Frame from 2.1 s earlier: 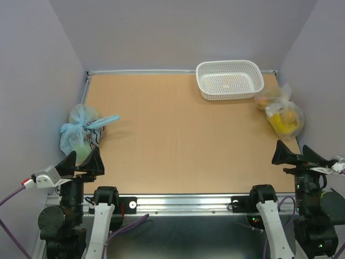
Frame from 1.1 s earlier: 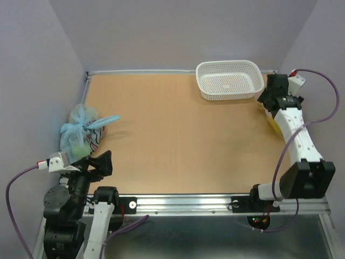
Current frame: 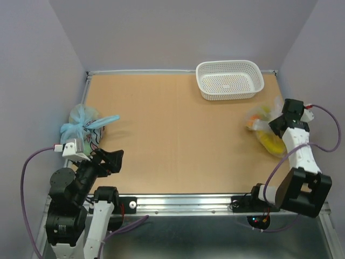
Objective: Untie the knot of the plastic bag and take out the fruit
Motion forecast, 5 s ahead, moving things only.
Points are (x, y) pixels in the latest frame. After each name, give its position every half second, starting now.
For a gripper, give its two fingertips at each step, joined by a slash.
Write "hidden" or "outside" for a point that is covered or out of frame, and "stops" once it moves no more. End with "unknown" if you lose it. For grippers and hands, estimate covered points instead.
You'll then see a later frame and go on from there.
clear plastic bag: (268, 128) (243, 132) (216, 134) (190, 137) (189, 138) (187, 143) (186, 144) (186, 144) (186, 140) (185, 134) (185, 131)
yellow banana bunch: (271, 142) (249, 143) (226, 141) (203, 140) (203, 142) (200, 147) (198, 149) (198, 148) (199, 146) (199, 142) (199, 140)
orange-red peach: (252, 123) (226, 132) (199, 139) (172, 146) (172, 144) (169, 148) (168, 149) (168, 150) (170, 148) (171, 141) (169, 139)
yellow-green fruit: (263, 113) hidden hidden hidden hidden hidden hidden hidden (168, 126) (171, 121) (172, 119)
robot's left gripper: (104, 152)/(122, 149) (124, 141)/(138, 138) (136, 129)/(147, 124) (166, 136)/(182, 132) (168, 125)/(185, 124) (171, 132)/(186, 129) (169, 135)/(182, 132) (178, 138)/(180, 138) (174, 136)/(174, 136) (144, 131)/(144, 131) (147, 126)/(147, 126)
robot's right gripper: (275, 129)/(275, 129) (238, 129)/(238, 129) (197, 118)/(197, 118) (200, 126)/(215, 125) (196, 126)/(210, 122) (188, 146)/(202, 143) (192, 136)/(206, 134) (189, 136)/(204, 134) (198, 134)/(198, 134) (213, 123)/(221, 124) (181, 120)/(194, 110)

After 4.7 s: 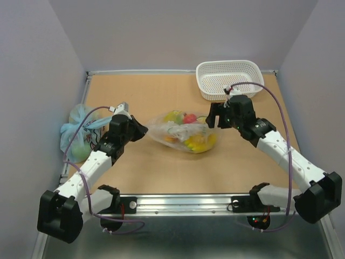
clear plastic bag: (184, 132) (185, 131) (186, 130) (186, 131) (186, 131) (186, 132) (191, 143) stops
orange fruit: (199, 126) (199, 126) (199, 125) (200, 125) (200, 126) (201, 127) (206, 137) (207, 139) (207, 139) (207, 139) (205, 136)
red apple: (190, 120) (189, 120) (189, 119) (189, 120) (189, 119) (191, 120) (193, 129) (193, 131) hidden hidden (193, 127)
orange-red peach: (171, 138) (168, 139) (166, 139) (164, 140) (164, 141) (166, 142) (173, 146) (175, 147) hidden hidden (171, 153)
yellow-green fruit: (172, 119) (172, 120) (172, 121) (171, 122) hidden hidden (173, 132) (174, 132) hidden hidden hidden
robot's left gripper: (146, 128)/(146, 128) (146, 126)/(146, 126) (141, 127)/(141, 127) (138, 129)/(145, 126) (149, 113)/(166, 112) (162, 122)/(179, 124) (157, 144)/(169, 143) (157, 131)/(170, 135) (187, 135)/(199, 144) (190, 140)/(200, 149) (197, 142)/(197, 142)
robot's right gripper: (206, 120)/(221, 118) (181, 127)/(193, 118) (216, 108)/(216, 108) (215, 130)/(218, 131) (207, 111)/(225, 108) (209, 123)/(213, 122) (219, 149)/(219, 149) stops

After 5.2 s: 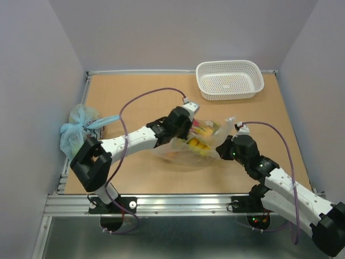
clear plastic bag: (192, 144) (177, 130) (175, 131) (171, 130) (165, 128) (167, 128) (169, 129) (171, 130) (171, 130) (173, 127) (174, 129)
orange fruit: (204, 134) (182, 128) (184, 129) hidden hidden hidden hidden hidden (180, 128) stops
yellow banana bunch: (199, 144) (187, 137) (187, 137) (185, 136) (183, 135) (183, 135) (184, 135) (184, 135) (183, 135) (185, 131) (185, 132)
red apple: (193, 127) (169, 137) (168, 135) (168, 137) (168, 139) hidden hidden hidden (171, 140) (168, 140) (169, 141)
green grapes: (182, 139) (171, 127) (171, 128) (167, 129) (163, 129) hidden hidden hidden (165, 130) (161, 131) (164, 129)
orange-red peach: (171, 153) (164, 150) (164, 150) (163, 151) (160, 152) (160, 152) (160, 152) (160, 153) hidden (156, 148) (159, 149)
robot's left gripper: (188, 130)/(188, 130) (158, 106)/(158, 106) (157, 109)/(157, 109) (156, 108)/(156, 108) (146, 92)/(146, 92) (133, 99)/(150, 96) (165, 129)/(183, 126) (163, 135)/(181, 131) (155, 146)/(155, 146) (148, 138)/(148, 138) (154, 144)/(154, 144)
robot's right gripper: (217, 148)/(217, 148) (214, 137)/(220, 137) (191, 113)/(204, 105) (171, 151)/(179, 142) (179, 175)/(187, 165) (177, 134)/(191, 121) (187, 125)/(204, 117) (185, 129)/(198, 123) (195, 127)/(195, 127) (204, 124)/(214, 124) (187, 106)/(198, 98)

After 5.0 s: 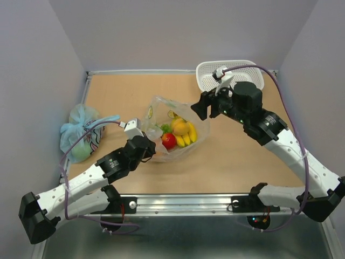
clear plastic bag: (174, 129) (174, 129) (173, 127) (170, 124) (166, 121) (165, 117) (165, 120) (167, 120) stops
orange fruit: (180, 127) (180, 128) (179, 123) (174, 115) (168, 106) (158, 96) (153, 93) (171, 78) (225, 76) (228, 88) (224, 89)
yellow banana bunch: (185, 132) (185, 133) (185, 130) (183, 129) (181, 127) stops
red apple: (169, 141) (169, 141) (168, 141) (165, 141) (163, 140) (161, 135) stops
green grapes: (164, 129) (164, 130) (163, 130) (161, 129) (159, 128) (155, 123) (157, 125) stops
orange-red peach: (159, 149) (159, 148) (158, 147) (154, 144) (151, 141) (147, 139) stops
robot's left gripper: (154, 143)/(154, 143) (155, 149)/(155, 149) (156, 149)/(156, 149) (155, 150)/(155, 150) (139, 123)/(139, 123) (136, 116)/(136, 116) (135, 119)/(135, 119) (137, 123)/(137, 123) stops
robot's right gripper: (190, 106)/(202, 98) (166, 139)/(177, 128) (176, 125)/(192, 120) (173, 129)/(187, 126) (165, 116)/(179, 111) (148, 100)/(158, 91) (147, 118)/(155, 111) (163, 55)/(175, 49) (221, 69)/(234, 72) (225, 74)/(240, 78) (186, 77)/(203, 67)

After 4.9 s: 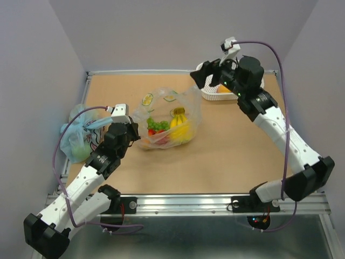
clear plastic bag: (168, 119) (168, 127) (170, 135) (172, 135) (172, 135) (172, 135) (173, 136) (174, 135) (173, 132) stops
yellow banana bunch: (180, 126) (180, 133) (180, 136) (180, 137) (181, 139) (181, 139) (182, 137) (180, 134) (173, 131) (161, 122) (171, 101)
green grapes: (157, 125) (158, 126) (165, 130) (166, 130) (166, 130) hidden (167, 128) hidden hidden hidden hidden
robot's left gripper: (137, 124)/(137, 124) (138, 127)/(138, 127) (138, 140)/(138, 140) (139, 141)/(139, 141) (145, 140)/(145, 140) (148, 141)/(148, 141) (147, 141)/(147, 141) (146, 142)/(146, 142) (144, 140)/(144, 140) (141, 137)/(141, 137) (139, 134)/(139, 134)
robot's right gripper: (193, 71)/(210, 64) (183, 107)/(191, 103) (204, 133)/(204, 133) (211, 131)/(217, 131) (174, 115)/(189, 108) (168, 146)/(178, 134) (172, 156)/(179, 142) (176, 143)/(177, 143) (170, 142)/(170, 141) (164, 139)/(165, 137) (163, 120)/(165, 118)

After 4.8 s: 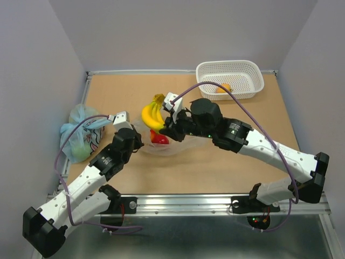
yellow banana bunch: (154, 113) (205, 78) (225, 65) (215, 76) (215, 81) stops
red apple: (160, 139) (161, 141) (161, 142) (161, 142) (161, 142) (160, 142) (160, 142) (160, 143) (171, 126) (187, 100) (201, 79)
robot's left gripper: (139, 135)/(139, 135) (140, 135)/(140, 135) (144, 136)/(144, 136) (145, 137)/(145, 137) (144, 138)/(144, 138) (141, 143)/(141, 143) stops
robot's right gripper: (159, 130)/(160, 128) (196, 82)/(198, 81) (219, 71)/(221, 71) (201, 70)/(212, 71) (203, 61)/(219, 58) (152, 133)/(164, 119) (159, 144)/(173, 136) (156, 147)/(170, 140) (156, 140)/(167, 135) (156, 127)/(167, 118) (209, 76)/(223, 75)

